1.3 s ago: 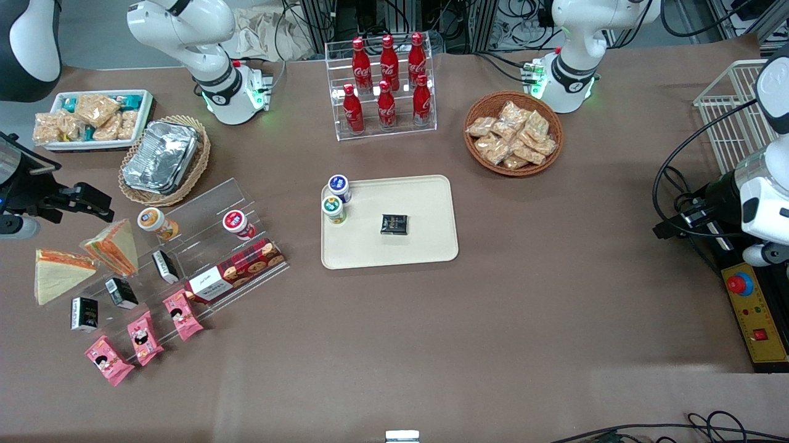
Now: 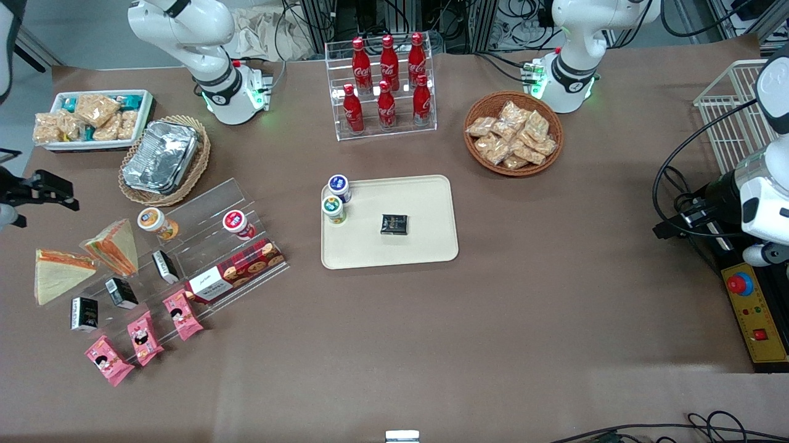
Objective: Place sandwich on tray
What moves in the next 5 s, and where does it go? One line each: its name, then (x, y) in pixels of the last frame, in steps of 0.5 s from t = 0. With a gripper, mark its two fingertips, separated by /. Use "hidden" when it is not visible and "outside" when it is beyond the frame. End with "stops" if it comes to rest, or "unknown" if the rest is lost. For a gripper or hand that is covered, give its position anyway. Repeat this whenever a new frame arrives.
triangular sandwich: (60, 273) (60, 273) (60, 273) (60, 273) (60, 273) (60, 273) (60, 273) (58, 274) (40, 281) (56, 271) (141, 264)
gripper: (28, 222)/(76, 206) (1, 236)/(43, 204) outside/(17, 210) (8, 265)/(20, 226) (27, 271)/(30, 235) (48, 270)/(49, 235) (57, 270)/(57, 245) (58, 267)/(58, 255) (33, 268)/(34, 261) (56, 259)/(58, 252) (133, 253)/(136, 245)

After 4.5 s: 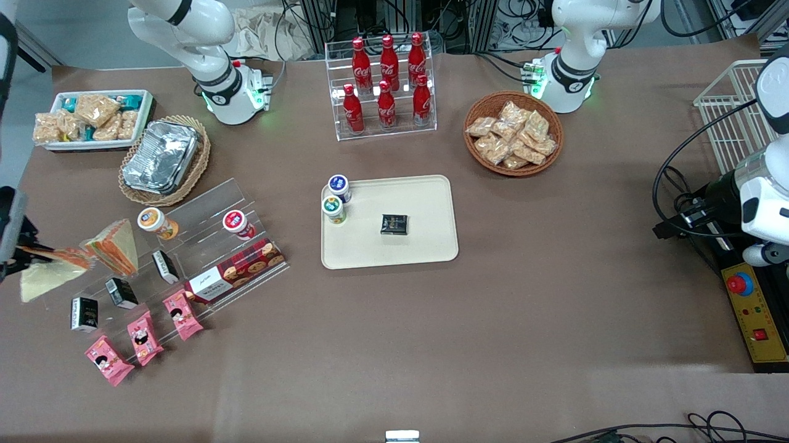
triangular sandwich: (49, 272) (134, 265) (219, 258) (287, 252) (342, 247) (376, 243) (381, 243) stops
gripper: (50, 260)/(52, 252) (126, 254)/(129, 246) (218, 239)/(222, 232) (290, 243)/(294, 237) (360, 240)/(363, 234) (392, 237)/(394, 232) (394, 239)/(396, 234) (390, 247)/(399, 225) (386, 255)/(399, 224) (336, 252)/(361, 220) (220, 235)/(261, 213)

